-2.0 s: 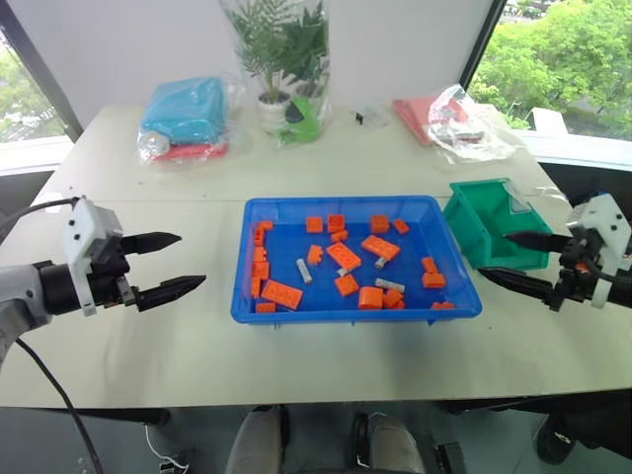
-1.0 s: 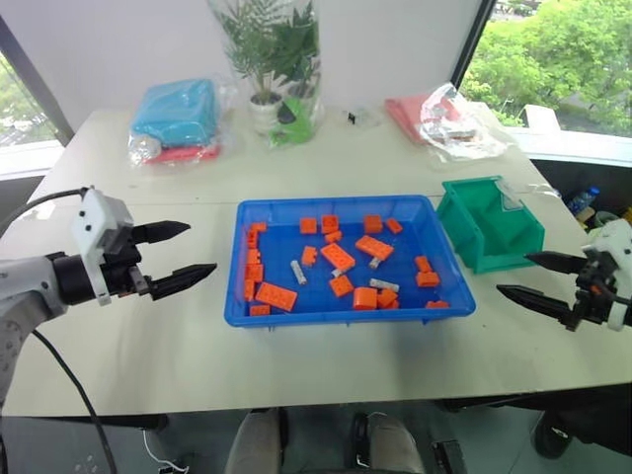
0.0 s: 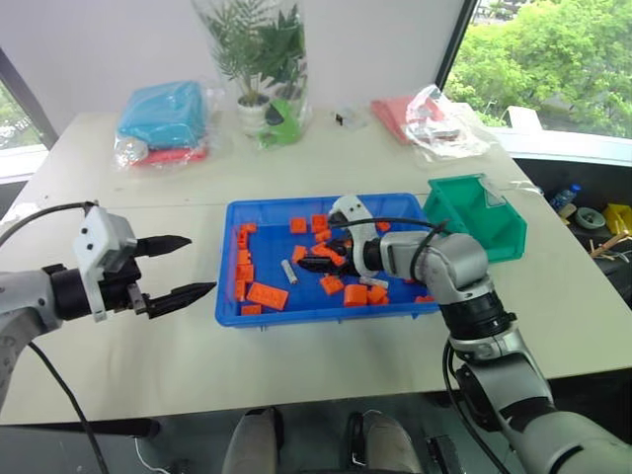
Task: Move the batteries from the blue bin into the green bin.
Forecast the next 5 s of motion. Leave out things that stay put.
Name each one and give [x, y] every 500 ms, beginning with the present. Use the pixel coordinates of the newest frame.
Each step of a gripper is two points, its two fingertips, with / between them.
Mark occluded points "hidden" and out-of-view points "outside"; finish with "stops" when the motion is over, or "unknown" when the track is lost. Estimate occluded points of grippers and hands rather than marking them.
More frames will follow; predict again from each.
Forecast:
grey battery: [289, 272] [287, 272] [286, 272] [314, 260] [453, 196] [468, 224] hidden hidden hidden hidden hidden
small orange brick: [299, 255] [298, 255] [293, 253] [289, 252] stops
left gripper: [192, 241]/[217, 283] [194, 246]/[217, 289] [197, 241]/[220, 286] [214, 240]/[231, 286] [250, 237]/[262, 286] [258, 233]/[270, 282] [260, 234]/[272, 285] [254, 232]/[269, 285] [249, 226]/[265, 278] [248, 217]/[265, 269] [248, 205]/[265, 258]
right gripper: [318, 246]/[296, 263] [304, 261]/[279, 281] [294, 266]/[280, 278] [317, 257]/[309, 265] [456, 199]/[449, 205] [474, 173]/[456, 183] [365, 208]/[360, 232] [328, 230]/[331, 258] [327, 243]/[327, 267] [326, 252]/[325, 270] [325, 260]/[322, 273]

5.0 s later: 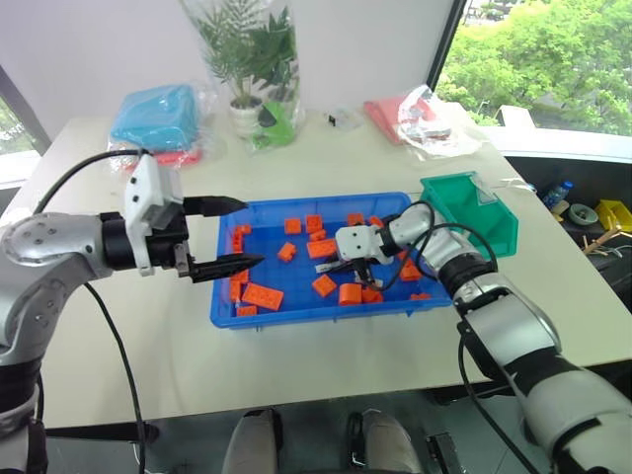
grey battery: [368, 280] [369, 280] [370, 280] [370, 280] [370, 280] [368, 280] [371, 281] [372, 275] [486, 180] [468, 231] hidden
left gripper: [248, 205]/[265, 258] [254, 209]/[270, 260] [259, 212]/[275, 262] [264, 213]/[279, 262] [261, 216]/[278, 266] [257, 214]/[275, 264] [257, 212]/[275, 262] [256, 209]/[275, 259] [254, 213]/[274, 263] [266, 203]/[283, 252] [267, 202]/[285, 252]
right gripper: [325, 260]/[322, 273] [366, 233]/[357, 248] [408, 206]/[392, 224] [392, 214]/[371, 233] [369, 226]/[348, 247] [391, 258]/[371, 288] [379, 263]/[365, 286] [373, 269]/[365, 278] [484, 178]/[475, 185] [465, 191]/[446, 200] [368, 226]/[346, 246]

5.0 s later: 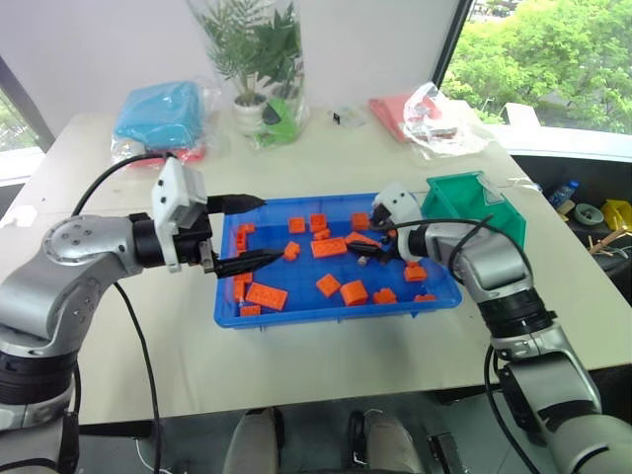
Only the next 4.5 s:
grey battery: [365, 257] [363, 260] hidden [357, 257] [355, 256] [353, 257] [362, 251] [362, 251] [382, 244] [491, 205]
long orange brick: [329, 248] [323, 247] [316, 248] stops
long orange brick: [362, 245] [357, 245] [301, 244] [281, 276] stops
left gripper: [267, 202]/[285, 252] [263, 204]/[282, 254] [264, 201]/[282, 252] [264, 199]/[282, 247] [259, 196]/[280, 246] [255, 193]/[276, 244] [262, 192]/[280, 242] [269, 190]/[287, 240] [268, 195]/[286, 245] [264, 212]/[281, 259]
right gripper: [368, 226]/[346, 246] [354, 240]/[345, 250] [306, 237]/[292, 250] [346, 223]/[348, 259] [345, 238]/[346, 260] [342, 250]/[347, 263] [369, 228]/[357, 240] [372, 238]/[354, 252] [386, 240]/[379, 249] [489, 204]/[484, 215]

